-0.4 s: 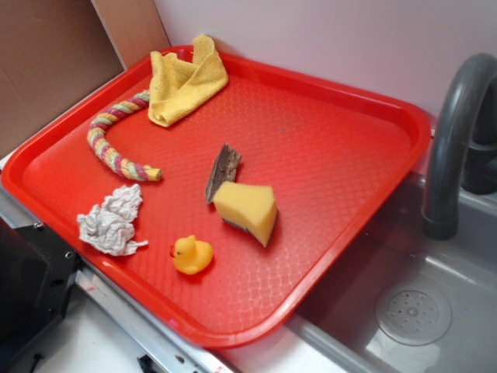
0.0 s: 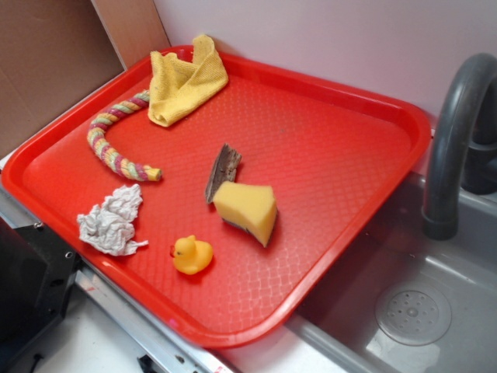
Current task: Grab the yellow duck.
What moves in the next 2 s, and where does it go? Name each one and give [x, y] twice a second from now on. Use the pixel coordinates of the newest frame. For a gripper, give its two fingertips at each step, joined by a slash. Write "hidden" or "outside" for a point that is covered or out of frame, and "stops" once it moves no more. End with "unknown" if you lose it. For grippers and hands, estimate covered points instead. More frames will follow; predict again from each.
robot's right gripper: outside outside/[41, 58] [87, 132]/[139, 145] [140, 191]/[187, 212] [168, 236]/[210, 266]

